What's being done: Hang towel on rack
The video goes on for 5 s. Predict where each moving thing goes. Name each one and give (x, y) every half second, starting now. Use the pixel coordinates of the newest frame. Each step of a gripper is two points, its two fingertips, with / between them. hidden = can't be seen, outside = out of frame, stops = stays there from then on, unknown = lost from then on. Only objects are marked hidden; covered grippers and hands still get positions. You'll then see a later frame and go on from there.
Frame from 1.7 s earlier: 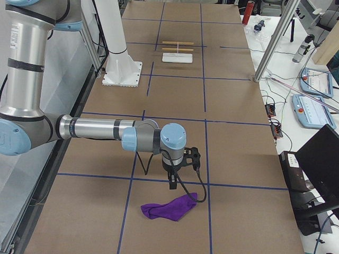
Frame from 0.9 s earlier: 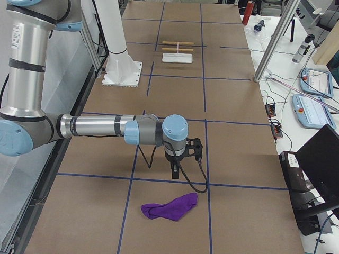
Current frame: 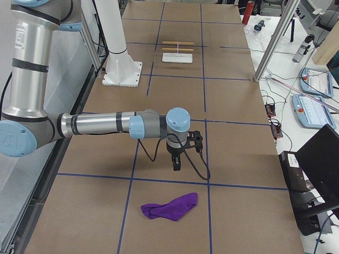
purple towel: (171, 207) (171, 207) (171, 207) (171, 207) (171, 207) (172, 207) (172, 207) (172, 193) (171, 160) (172, 128) (176, 103)
robot's left gripper: outside outside outside outside outside outside outside outside outside outside/(196, 1) (194, 12)/(197, 13)
robot's right gripper: (173, 150)/(176, 167) (171, 150)/(173, 167) (174, 163)/(177, 181) (173, 184)/(175, 201) (155, 193)/(155, 209) (147, 200)/(146, 214) (146, 207)/(146, 209) (155, 194)/(155, 195) (164, 147)/(164, 147) (177, 104)/(177, 105) (183, 57)/(183, 57)

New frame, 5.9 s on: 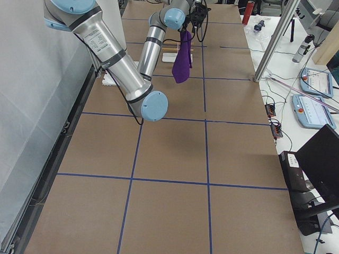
purple towel: (183, 59) (184, 56) (186, 53) (184, 50) (183, 48) (184, 47) (183, 49) (183, 52) (182, 54) (183, 51) (184, 48)
robot's left gripper: (184, 32)/(192, 33) (184, 40)/(193, 41) (186, 44)/(195, 45) (188, 48)/(197, 49) (188, 51)/(194, 52) (188, 52)/(192, 52) (189, 51)/(190, 51) (190, 50)/(190, 50) (187, 43)/(188, 43) (188, 34)/(188, 34) (186, 33)/(186, 33)
robot's right gripper: (184, 32)/(183, 32) (189, 29)/(188, 29) (187, 26)/(187, 26) (185, 21)/(185, 22) (184, 19)/(184, 19) (184, 18)/(184, 18) (185, 19)/(185, 19) (183, 24)/(181, 35) (185, 34)/(182, 49) (185, 45)/(183, 59) (186, 45)/(183, 60)

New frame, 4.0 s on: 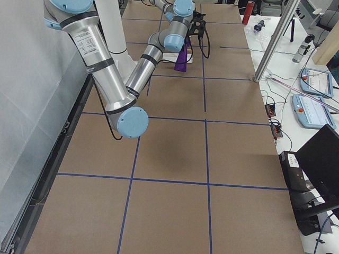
purple towel: (182, 54) (183, 51) (184, 48) stops
robot's left gripper: (187, 43)/(188, 43) (188, 34)/(188, 34) (186, 33)/(186, 33) (187, 31)/(187, 31) (187, 32)/(188, 31) (186, 32)/(191, 32) (189, 26)/(192, 27) (195, 12)/(194, 15) outside/(195, 3) outside outside
robot's right gripper: (185, 34)/(182, 49) (185, 45)/(183, 59) (186, 45)/(183, 60) (186, 45)/(183, 60) (186, 44)/(183, 59) (186, 45)/(183, 60) (192, 63)/(187, 77) (196, 97)/(193, 113) (191, 128)/(192, 145) (183, 145)/(186, 162) (178, 144)/(181, 162)

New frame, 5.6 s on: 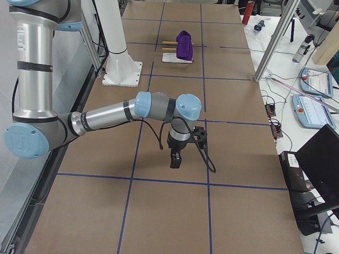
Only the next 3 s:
robot's right gripper: (171, 148)/(173, 166) (170, 156)/(173, 175) (175, 164)/(178, 182) (173, 160)/(176, 178) (174, 160)/(177, 178) (184, 152)/(188, 170) (187, 149)/(191, 166)

